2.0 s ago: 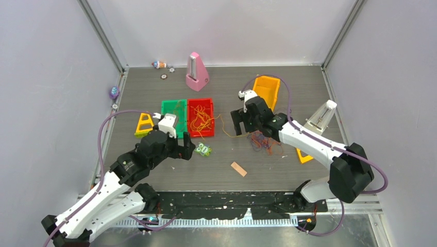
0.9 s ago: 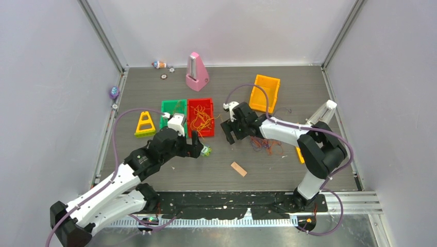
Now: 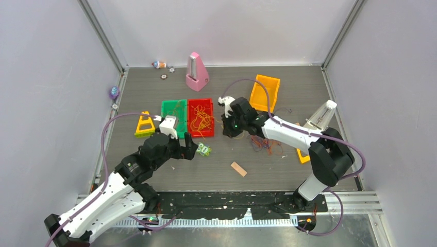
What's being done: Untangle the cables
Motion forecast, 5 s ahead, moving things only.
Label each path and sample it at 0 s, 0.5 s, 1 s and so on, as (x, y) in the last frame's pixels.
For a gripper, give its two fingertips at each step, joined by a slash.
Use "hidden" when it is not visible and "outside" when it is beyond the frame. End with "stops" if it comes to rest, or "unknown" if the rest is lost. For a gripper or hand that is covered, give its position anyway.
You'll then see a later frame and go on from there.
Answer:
yellow cable: (207, 122) (201, 123) (201, 123) (203, 122) (203, 122) (203, 121) (202, 120) (200, 119) (200, 116) (201, 117) (205, 124)
robot's left gripper: (177, 141)/(197, 145) (168, 140)/(187, 140) (165, 143)/(184, 141) (165, 143)/(184, 142) (165, 143)/(185, 142) (167, 142)/(186, 142) (168, 143)/(187, 143) (168, 143)/(187, 143) (169, 144)/(188, 144) (170, 145)/(188, 144) (164, 142)/(184, 141)
robot's right gripper: (224, 134)/(224, 133) (198, 115)/(198, 115) (193, 122)/(194, 122) (199, 116)/(203, 115) (202, 114)/(215, 109) (216, 136)/(227, 131) (212, 133)/(216, 132) (215, 133)/(216, 133) (199, 109)/(200, 109) (200, 117)/(201, 116) (208, 132)/(209, 132)

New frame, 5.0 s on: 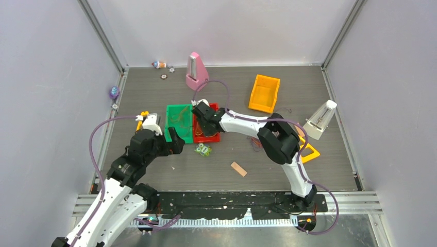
orange cable: (264, 142) (264, 142) (264, 142) (264, 142) (264, 142) (261, 141) (257, 141) (254, 141) (252, 141) (249, 141) (248, 142)
red-orange cable: (265, 142) (265, 142) (265, 142) (265, 142) (265, 142) (261, 140) (257, 140) (254, 140) (252, 140) stops
robot's left gripper: (164, 142)/(184, 141) (164, 143)/(183, 142) (166, 143)/(185, 143) (176, 143)/(194, 144) (190, 144)/(208, 149) (187, 139)/(205, 144) (190, 141)/(208, 146) (197, 143)/(214, 150) (198, 143)/(215, 150) (217, 140)/(233, 147) (232, 138)/(247, 144)
robot's right gripper: (208, 133)/(209, 132) (199, 120)/(207, 116) (210, 111)/(229, 102) (256, 123)/(277, 120) (266, 137)/(286, 140) (251, 146)/(267, 148) (239, 141)/(255, 141) (261, 137)/(278, 140) (238, 150)/(252, 150) (262, 132)/(276, 135) (262, 140)/(272, 141)

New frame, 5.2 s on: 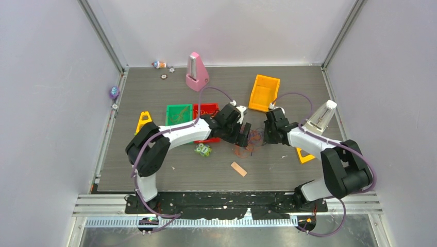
orange cable: (248, 142) (251, 141) (254, 132) (262, 133) (273, 138) (273, 138) (272, 138) (267, 139) (251, 145) (217, 141) (222, 145)
red-orange cable: (251, 140) (254, 138) (260, 126) (267, 127) (274, 132) (275, 133) (276, 134) (274, 136) (265, 143) (250, 143) (250, 146)
purple cable: (255, 137) (259, 136) (265, 124) (272, 125) (279, 131) (279, 132) (280, 132) (279, 133) (274, 139) (259, 141) (259, 144)
robot's left gripper: (233, 139)/(247, 145) (236, 138)/(246, 142) (238, 141)/(238, 141) (216, 145)/(217, 145) (214, 143)/(219, 146) (221, 144)/(236, 154) (243, 140)/(256, 151) (246, 148)/(247, 149) (206, 136)/(206, 136) (151, 131)/(152, 131) (175, 137)/(178, 137)
robot's right gripper: (265, 140)/(267, 140) (268, 132)/(269, 132) (279, 110)/(280, 110) (294, 98)/(295, 98) (287, 109)/(287, 110) (287, 112)/(288, 113) (287, 113)/(287, 113) (290, 112)/(291, 112) (295, 119)/(296, 119) (301, 133)/(301, 134) (277, 136)/(277, 136)

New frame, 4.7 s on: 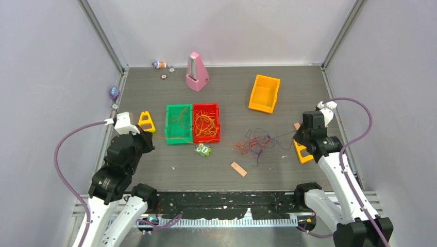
orange cable: (213, 142) (225, 147) (226, 148) (227, 149) (222, 150) (205, 148) (190, 146) (188, 149) (187, 150) (179, 151) (157, 153)
red-orange cable: (252, 145) (250, 146) (250, 145) (250, 144) (251, 143) (249, 143) (244, 144) (228, 149) (221, 151) (228, 149) (246, 144)
purple cable: (262, 143) (257, 144) (257, 143) (256, 142) (258, 140) (261, 140) (261, 141) (248, 146) (244, 149) (246, 147) (254, 142)
robot's left gripper: (151, 132)/(151, 132) (180, 140)/(193, 143) (218, 135)/(233, 144) (237, 141)/(252, 150) (236, 149)/(236, 149) (190, 133)/(190, 133) (163, 139)/(164, 139) (174, 141)/(175, 141) (175, 142)/(175, 142) (165, 140)/(165, 140) (123, 137)/(124, 137)
robot's right gripper: (298, 135)/(298, 136) (274, 133)/(274, 133) (271, 124)/(271, 124) (271, 125)/(272, 125) (278, 123)/(279, 123) (294, 133)/(295, 133) (297, 136)/(297, 136) (262, 138)/(280, 141) (242, 145)/(260, 141) (250, 141)/(250, 141) (301, 122)/(302, 122)

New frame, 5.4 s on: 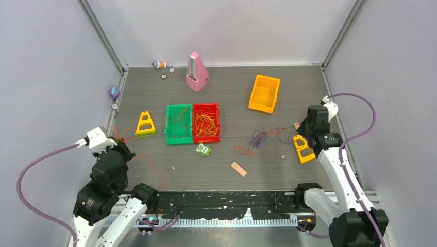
orange cable: (139, 155) (151, 156) (167, 149) (175, 147) (188, 146) (211, 150) (218, 148) (212, 141) (195, 139) (175, 136) (176, 128)
red-orange cable: (261, 140) (256, 141) (247, 144) (243, 146) (242, 146) (240, 144) (239, 143) (240, 143) (245, 141) (251, 140) (252, 141)
purple cable: (259, 138) (253, 137) (248, 137) (242, 138) (240, 136) (239, 133) (240, 135) (241, 136) (250, 139) (257, 142) (259, 143)
robot's left gripper: (121, 139)/(122, 139) (150, 134)/(151, 134) (171, 135)/(171, 135) (177, 138)/(177, 138) (186, 132)/(187, 133) (182, 134)/(198, 140) (205, 148)/(218, 156) (220, 149)/(231, 157) (212, 142)/(213, 142) (161, 127)/(162, 127) (162, 123)/(163, 123)
robot's right gripper: (303, 128)/(304, 128) (288, 127)/(305, 135) (233, 137)/(245, 129) (199, 139)/(209, 123) (210, 127)/(210, 126) (234, 120)/(234, 120) (239, 126)/(240, 126) (239, 124)/(239, 124) (251, 122)/(251, 122) (275, 140)/(276, 140) (275, 140)/(276, 140)

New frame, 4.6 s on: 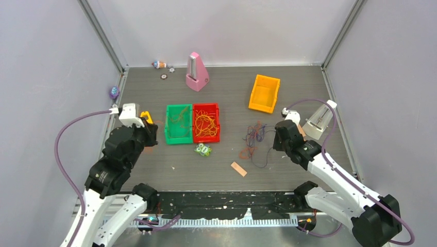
orange cable: (163, 130) (181, 128) (172, 120) (176, 116) (171, 111) (176, 118) (178, 121) (180, 123) stops
robot's left gripper: (156, 125)/(157, 125) (165, 119)/(166, 119) (169, 97)/(169, 97) (164, 91)/(164, 91) (152, 81)/(153, 81) (160, 93)/(161, 93) (165, 107)/(166, 107) (176, 107)/(176, 107) (182, 96)/(182, 96) (186, 100)/(186, 100) (176, 113)/(176, 112)
robot's right gripper: (276, 141)/(277, 141) (274, 140)/(274, 140) (272, 139)/(272, 139) (270, 138)/(271, 138) (270, 139)/(270, 139) (268, 138)/(269, 138) stops

